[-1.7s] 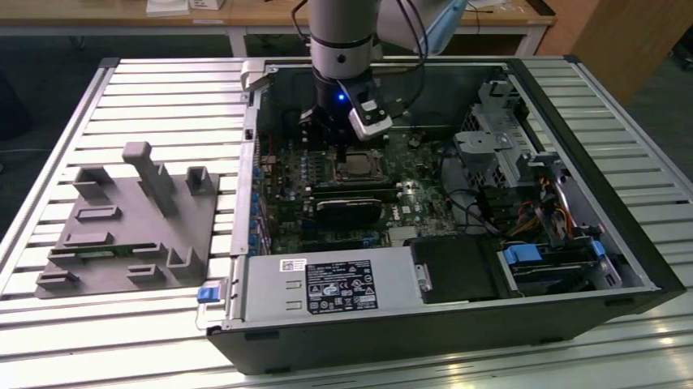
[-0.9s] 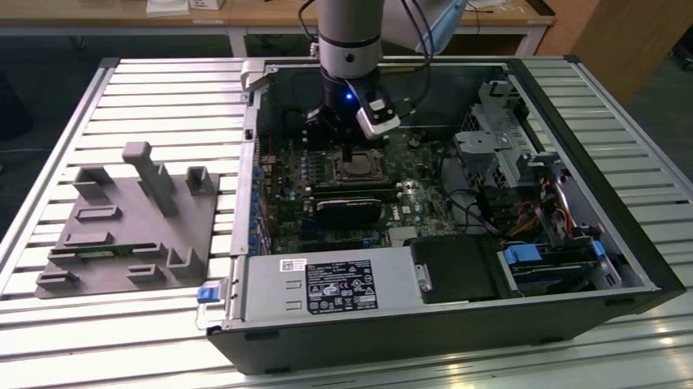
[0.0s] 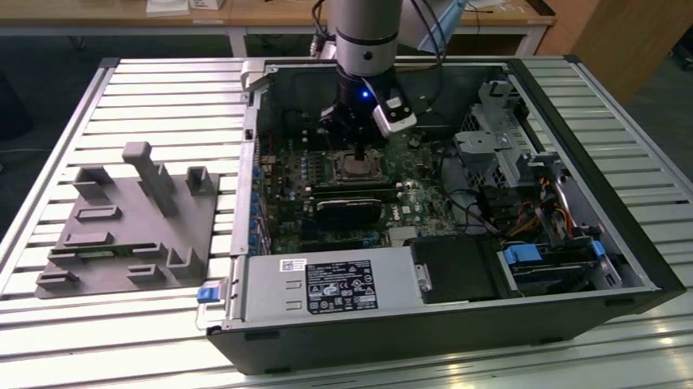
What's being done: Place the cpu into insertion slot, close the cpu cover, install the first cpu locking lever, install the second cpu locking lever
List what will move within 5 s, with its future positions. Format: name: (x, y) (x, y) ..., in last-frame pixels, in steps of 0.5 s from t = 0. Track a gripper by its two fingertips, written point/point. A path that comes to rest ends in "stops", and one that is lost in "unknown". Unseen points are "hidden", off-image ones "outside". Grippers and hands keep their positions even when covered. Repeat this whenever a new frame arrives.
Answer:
gripper: (359, 162)/(359, 162) (360, 156)/(360, 156) (360, 155)/(360, 155) (360, 155)/(360, 155) (360, 155)/(360, 155) (360, 155)/(359, 155) (354, 155)/(353, 155) (345, 156)/(345, 156) (336, 156)/(336, 156) (329, 156)/(329, 156) (324, 156)/(324, 156)

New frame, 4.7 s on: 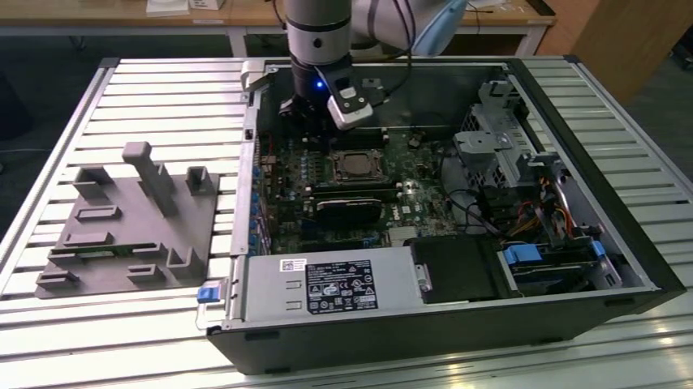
metal CPU locking lever: (328, 137) (328, 137) (328, 137) (328, 137) (328, 137) (330, 137) (333, 137) (339, 138) (345, 140) (351, 142) (352, 143)
gripper: (327, 157)/(326, 157) (323, 155)/(322, 155) (320, 149)/(319, 149) (317, 144)/(317, 143) (317, 141)/(316, 141) (319, 141)/(318, 141) (327, 141)/(327, 140) (336, 140)/(336, 140) (346, 140)/(345, 140) (355, 139)/(354, 139) (358, 139)/(357, 139)

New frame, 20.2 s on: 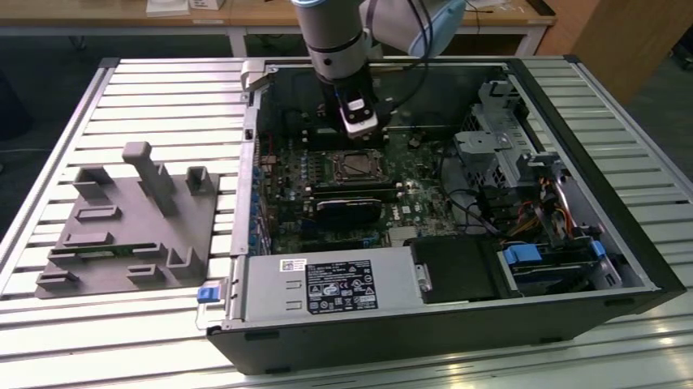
gripper: (362, 150)/(362, 150) (363, 146)/(362, 146) (363, 142)/(362, 142) (363, 142)/(362, 142) (361, 144)/(361, 144) (361, 146)/(361, 146) (362, 149)/(361, 149) (362, 153)/(362, 153) (362, 158)/(362, 158) (363, 164)/(362, 164) (363, 167)/(362, 167)

